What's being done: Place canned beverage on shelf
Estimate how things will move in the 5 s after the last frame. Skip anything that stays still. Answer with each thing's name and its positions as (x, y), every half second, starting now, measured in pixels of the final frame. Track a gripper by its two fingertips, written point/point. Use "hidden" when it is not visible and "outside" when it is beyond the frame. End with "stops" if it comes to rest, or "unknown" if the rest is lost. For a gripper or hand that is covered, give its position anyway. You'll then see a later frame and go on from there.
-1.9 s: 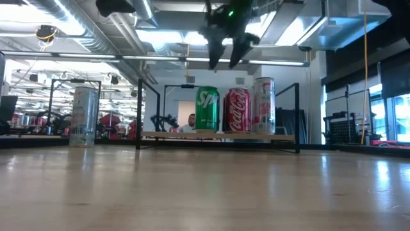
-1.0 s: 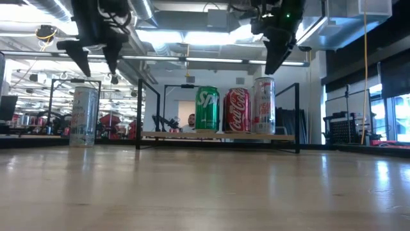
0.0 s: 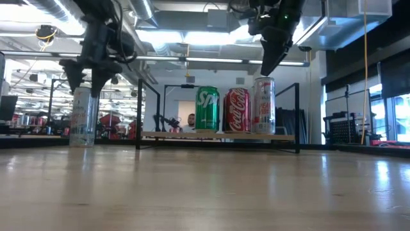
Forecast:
slim silver can with orange label: (83, 117) (81, 116) (122, 55) (160, 35) (185, 32) (189, 31) (183, 62) (179, 93) (178, 103) stops
robot's left gripper: (76, 96)/(95, 98) (77, 99)/(89, 100) (111, 47)/(124, 39) (145, 28)/(156, 15) (169, 28)/(179, 13) (178, 29)/(188, 16) (172, 52)/(183, 46) (174, 85)/(186, 83) (174, 93)/(186, 91) (173, 94)/(188, 92) (172, 85)/(189, 80)
robot's right gripper: (262, 75)/(266, 76) (259, 74)/(262, 75) (256, 73)/(259, 74) (240, 62)/(243, 65) (210, 46)/(217, 52) (206, 49)/(211, 58) (224, 65)/(231, 66) (235, 74)/(241, 75) stops

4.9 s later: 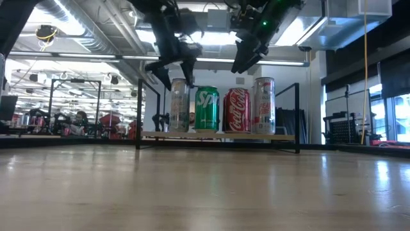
slim silver Celsius peach can: (0, 103) (0, 103) (0, 103) (0, 103) (0, 103) (0, 103) (0, 103) (0, 103) (0, 103) (2, 93) (68, 53)
robot's left gripper: (173, 91)/(191, 86) (168, 57)/(184, 46) (135, 30)/(146, 12) (97, 13)/outside (68, 24)/(78, 3) (38, 21)/outside (3, 40)/outside outside outside outside (48, 36)/(48, 21)
robot's right gripper: (233, 72)/(240, 73) (233, 72)/(240, 74) (237, 75)/(242, 76) (240, 77)/(243, 79) (241, 77)/(244, 80) (242, 78)/(245, 80) (241, 77)/(244, 80) (239, 75)/(243, 79) (239, 75)/(242, 79) (238, 75)/(242, 78) (236, 65)/(238, 72)

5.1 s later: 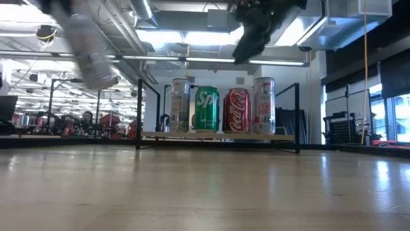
slim silver Celsius peach can: (85, 44) (145, 46) (158, 50) (179, 35) (188, 26) (190, 25) (185, 49) (177, 80) (178, 98) (181, 102) (180, 103)
robot's left gripper: (68, 30)/(70, 15) (129, 38)/(134, 28) (142, 47)/(146, 38) (167, 29)/(170, 18) (169, 23)/(173, 11) (179, 14)/(183, 1) (173, 26)/(177, 15) (176, 67)/(178, 62) (178, 84)/(179, 81) (180, 88)/(181, 85) (179, 88)/(181, 86)
robot's right gripper: (234, 58)/(235, 65) (227, 38)/(232, 45) (225, 44)/(228, 49) (227, 41)/(227, 46) (217, 26)/(217, 27) (212, 39)/(212, 39) (216, 37)/(216, 37) (228, 39)/(228, 39) stops

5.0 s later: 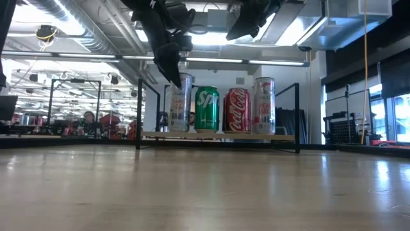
robot's left gripper: (179, 88)/(181, 86) (178, 76)/(180, 73) (180, 44)/(183, 37) (180, 17)/(181, 11) (167, 18)/(167, 17) (157, 38)/(157, 38) (128, 37)/(127, 36) (108, 58)/(107, 57) stops
robot's right gripper: (227, 39)/(227, 39) (225, 37)/(225, 37) (223, 35)/(223, 35) (252, 1)/(252, 1) (284, 10)/(284, 10) (293, 27)/(293, 27) (308, 50)/(308, 50) (319, 52)/(319, 52) (316, 66)/(316, 66) stops

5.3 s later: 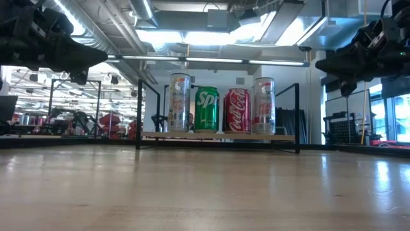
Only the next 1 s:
robot's right gripper: (316, 66)/(316, 66) (318, 65)/(318, 65) (326, 58)/(326, 58)

